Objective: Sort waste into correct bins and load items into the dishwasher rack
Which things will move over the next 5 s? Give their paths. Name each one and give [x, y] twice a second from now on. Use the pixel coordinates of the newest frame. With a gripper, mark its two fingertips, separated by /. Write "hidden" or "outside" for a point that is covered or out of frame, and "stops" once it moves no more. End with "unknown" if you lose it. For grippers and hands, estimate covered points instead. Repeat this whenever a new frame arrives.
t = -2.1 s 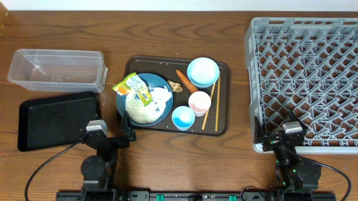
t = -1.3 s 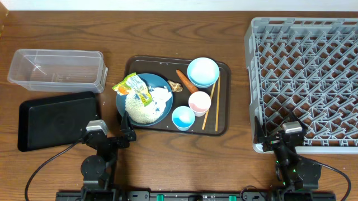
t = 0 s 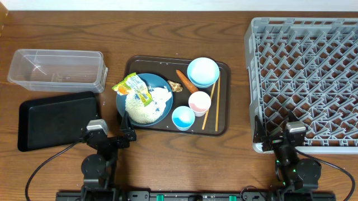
yellow-green snack wrapper: [133, 88] [133, 88] [133, 88] [133, 88] [135, 89] [136, 88] [84, 45] [84, 73] [84, 75] stops
robot's left gripper: [99, 117]/[126, 113] [96, 113]/[124, 107] [95, 111]/[125, 104] [118, 105]/[141, 94] [136, 101]/[149, 92] [143, 91]/[143, 91] [93, 57]/[94, 56] [79, 63]/[87, 56] [131, 90]/[146, 81] [152, 100]/[167, 94] [157, 100]/[169, 96]
robot's right gripper: [257, 116]/[286, 112] [263, 109]/[294, 109] [260, 101]/[290, 102] [259, 102]/[288, 103] stops

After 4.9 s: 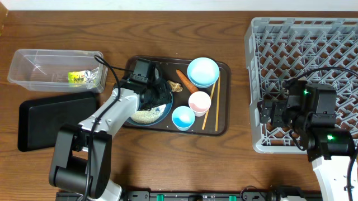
crumpled white napkin: [160, 97] hidden hidden [148, 100] [127, 85] [90, 71] [91, 73] hidden [89, 73] stops
robot's left gripper: [157, 100]/[171, 96] [157, 103]/[167, 100] [165, 104]/[165, 104] [152, 92]/[153, 92] [138, 85]/[139, 85] [80, 53]/[81, 52] [78, 66]/[88, 58] [105, 108]/[129, 95] [136, 106]/[160, 101] [156, 111]/[178, 111] [165, 120]/[177, 119]

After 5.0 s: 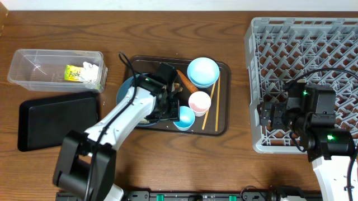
light blue cup: [183, 118] [187, 107] [191, 96] [201, 95] [214, 105] [227, 105] [250, 98] [274, 91] [309, 87] [350, 124] [338, 118]
robot's left gripper: [165, 120]/[177, 119] [166, 123]/[167, 123] [173, 93]/[173, 93] [193, 102]/[193, 101] [205, 112]/[205, 111] [212, 111]/[213, 111] [210, 111]/[213, 109] [170, 110]/[174, 109] [131, 106]/[136, 104] stops
robot's right gripper: [258, 107]/[288, 109] [258, 109]/[287, 110] [238, 103]/[261, 96] [223, 117]/[229, 95] [216, 120]/[218, 93] [212, 121]/[214, 97] [212, 114]/[215, 98] [231, 103]/[243, 96] [302, 96]/[321, 101] [342, 112]/[357, 125] [334, 104]/[356, 124]

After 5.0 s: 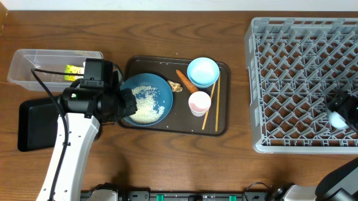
light blue cup: [338, 118] [333, 119] [331, 119] [332, 119] [332, 118] [333, 117] stops
pink cup: [200, 103] [200, 103] [199, 103] [198, 101] [196, 100] [199, 94] [202, 88] [203, 85] [202, 84] [201, 83] [223, 79]
robot's left gripper: [129, 108]/[135, 106] [127, 106]/[139, 102] [162, 96]/[177, 95] [185, 106]/[194, 107] [188, 99]/[188, 99] [194, 89]/[195, 88] [197, 92]/[197, 92] [196, 91]/[196, 91] [196, 91]/[197, 90] [195, 92]/[197, 90] [176, 95]/[185, 91]
robot's right gripper: [334, 104]/[356, 124] [324, 86]/[343, 106] [277, 91]/[301, 99] [276, 92]/[300, 100] [276, 93]/[300, 100] [232, 101]/[244, 87] [203, 106]/[208, 80] [202, 97]/[205, 80] [202, 95]/[205, 77] [202, 92]/[203, 78] [211, 85]/[217, 75]

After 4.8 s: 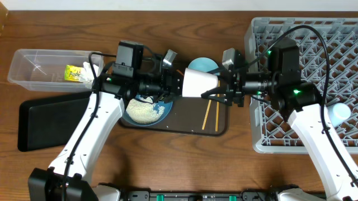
pink cup: [200, 84] [258, 73] hidden hidden hidden hidden hidden hidden hidden hidden hidden
robot's left gripper: [190, 93]/[196, 88] [141, 99]/[153, 94] [120, 104]/[133, 99] [119, 104]/[133, 99] [118, 105]/[133, 100] stops
robot's right gripper: [203, 91]/[206, 79] [257, 79]/[269, 76] [357, 87]/outside outside outside outside [308, 69]/[336, 84] [236, 66]/[260, 64] [211, 53]/[234, 49] [212, 69]/[228, 68] [215, 76]/[219, 76]

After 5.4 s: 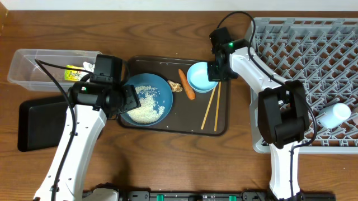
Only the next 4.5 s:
light blue bowl: [202, 77] [203, 77] [203, 77] [203, 77] [202, 77] [211, 71] [237, 54] [253, 44] hidden hidden
robot's right gripper: [217, 78]/[217, 78] [231, 58]/[231, 58] [249, 52]/[249, 52] [217, 62]/[229, 61] [213, 73]/[225, 72] [214, 78]/[214, 78] [234, 53]/[234, 53] [325, 43]/[325, 43] outside outside

